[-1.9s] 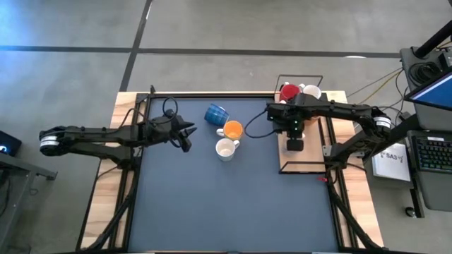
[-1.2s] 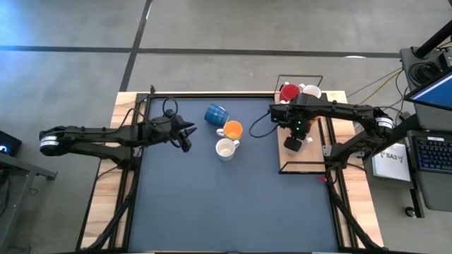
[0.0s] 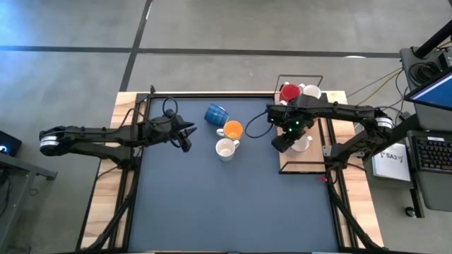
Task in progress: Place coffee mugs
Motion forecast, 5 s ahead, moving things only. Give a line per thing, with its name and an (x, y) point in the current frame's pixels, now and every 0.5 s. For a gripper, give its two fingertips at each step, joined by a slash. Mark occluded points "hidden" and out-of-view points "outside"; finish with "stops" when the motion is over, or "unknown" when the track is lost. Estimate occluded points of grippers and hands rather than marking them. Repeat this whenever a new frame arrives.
white patterned mug: (299, 145) (299, 141) (303, 138) (308, 136) (310, 136) (311, 134) stops
robot's right gripper: (288, 144)/(291, 141) (290, 145)/(291, 144) (296, 142)/(296, 142) (302, 140)/(302, 140) (302, 138)/(303, 138) (304, 134)/(304, 134) (305, 132)/(305, 132) (305, 132)/(305, 132) (304, 132)/(304, 132) (304, 133)/(306, 132) (301, 129)/(303, 129)

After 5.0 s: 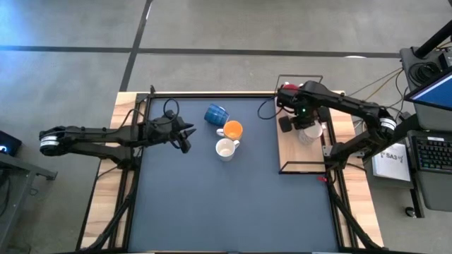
blue mug: (216, 115) (216, 115) (216, 115) (216, 115) (216, 115) (216, 115) (216, 115) (216, 115) (212, 117) (207, 120) (203, 123)
robot's left gripper: (194, 125)/(195, 128) (194, 125)/(195, 128) (194, 125)/(196, 128) (194, 125)/(196, 128) (195, 121)/(197, 124) (200, 116)/(202, 120) (207, 112)/(210, 116) (212, 115)/(213, 117) (212, 115)/(212, 115) (204, 118)/(204, 118) (202, 125)/(203, 126)
robot's right gripper: (301, 129)/(303, 129) (288, 124)/(290, 124) (298, 133)/(299, 132) (303, 136)/(304, 135) (289, 128)/(291, 127) (286, 126)/(288, 124) stops

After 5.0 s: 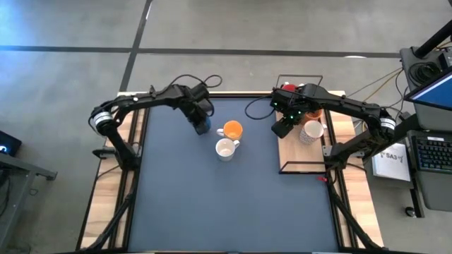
white mug with orange interior: (232, 131) (232, 131) (232, 131) (232, 131) (232, 131) (235, 130) (246, 128) (266, 127) (279, 130) (287, 131) (289, 131)
robot's left gripper: (202, 125)/(203, 126) (206, 122)/(207, 125) (213, 129)/(213, 134) (208, 134)/(209, 139) stops
robot's right gripper: (285, 126)/(288, 123) (281, 125)/(283, 122) (255, 129)/(255, 124) (247, 137)/(245, 132) (241, 138)/(238, 133) (239, 137)/(238, 134) (249, 134)/(249, 134) (274, 136)/(274, 136) (285, 140)/(285, 140) (290, 141)/(290, 141) (293, 140)/(292, 137)

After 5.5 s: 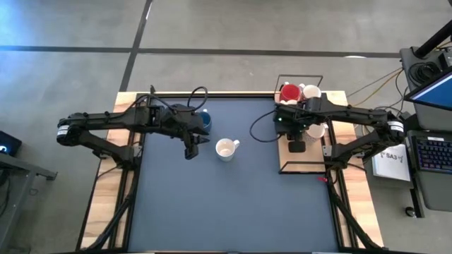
white mug: (226, 150) (226, 150) (226, 150) (226, 150) (229, 149) (235, 147) (243, 145) (260, 144) (276, 143) (284, 148) (289, 152)
robot's left gripper: (209, 134)/(209, 139) (212, 147)/(212, 152) (208, 155)/(208, 160) (197, 150)/(198, 155) (194, 149)/(194, 154) stops
robot's right gripper: (288, 136)/(288, 132) (276, 141)/(276, 138) (249, 149)/(248, 145) (234, 155)/(232, 149) (230, 158)/(227, 153) (229, 157)/(229, 157) (243, 153)/(243, 153) (259, 149)/(259, 149) (274, 152)/(274, 152) (284, 155)/(284, 155) (290, 159)/(290, 159)

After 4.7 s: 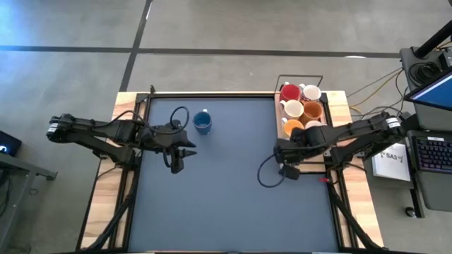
robot's right gripper: (287, 156)/(287, 156) (291, 159)/(291, 159) (292, 161)/(292, 161) (292, 160)/(292, 160) (286, 160)/(286, 160) (287, 162)/(287, 162) (287, 162)/(288, 158) (282, 154)/(284, 151) (281, 149)/(284, 146) (286, 145)/(284, 141) (285, 148)/(282, 145)

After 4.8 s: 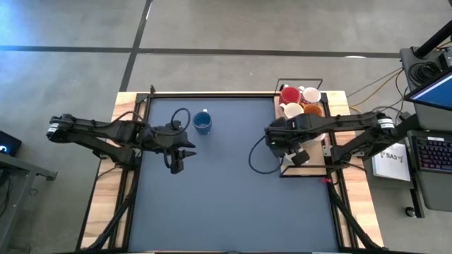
white mug: (295, 155) (295, 155) (297, 157) (300, 160) (304, 160) (309, 161) (310, 161) (311, 159) (310, 157) stops
robot's right gripper: (285, 146)/(283, 143) (285, 150)/(283, 147) (289, 151)/(289, 150) (298, 150)/(298, 149) (305, 151)/(304, 150) (308, 151)/(308, 150) (310, 151)/(310, 150) (310, 151)/(310, 150) (310, 149)/(310, 148) (306, 148)/(306, 147) (301, 148)/(301, 147)

